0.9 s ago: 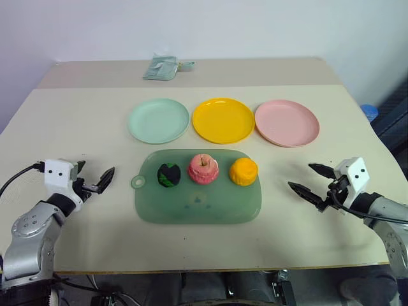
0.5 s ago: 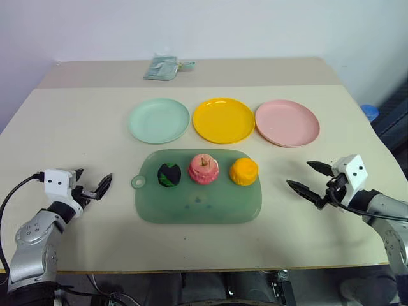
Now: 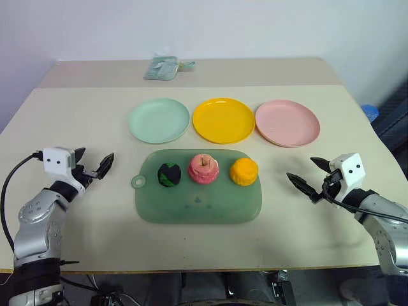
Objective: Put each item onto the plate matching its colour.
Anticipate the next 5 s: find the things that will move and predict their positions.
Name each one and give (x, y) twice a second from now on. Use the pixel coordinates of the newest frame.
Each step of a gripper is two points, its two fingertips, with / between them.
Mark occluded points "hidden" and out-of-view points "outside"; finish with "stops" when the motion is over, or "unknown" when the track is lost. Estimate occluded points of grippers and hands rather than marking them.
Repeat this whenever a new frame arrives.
dark green striped ball: (169, 175) (169, 175) (169, 174) (169, 173) (174, 168) (174, 164) (176, 154) (174, 135) (173, 117) (176, 118) (173, 119)
left gripper: (85, 147)/(113, 152) (127, 132)/(150, 142) (142, 148)/(158, 160) (157, 163)/(166, 178) (165, 173)/(168, 178) (164, 161)/(173, 178) (166, 147)/(179, 167) (163, 129)/(177, 143) (155, 113)/(171, 122) (143, 145)/(159, 164) (152, 165)/(163, 189)
right gripper: (310, 158)/(286, 173) (293, 161)/(272, 180) (279, 166)/(259, 187) (265, 171)/(247, 195) (260, 173)/(242, 198) (258, 170)/(240, 195) (256, 168)/(237, 193) (255, 165)/(237, 190) (255, 160)/(236, 184) (214, 149)/(196, 173) (211, 156)/(197, 171)

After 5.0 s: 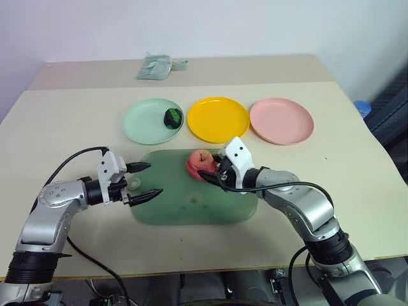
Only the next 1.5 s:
pink apple: (201, 164) (289, 122) (296, 122) (302, 121)
yellow-orange round fruit: hidden (238, 170) (238, 164) (238, 157)
left gripper: (152, 165)/(163, 189) (178, 170)/(191, 198) (170, 171)/(182, 197) (161, 171)/(173, 197)
right gripper: (211, 156)/(197, 171) (297, 117)/(282, 126) (274, 131)/(258, 142) (251, 144)/(234, 159)

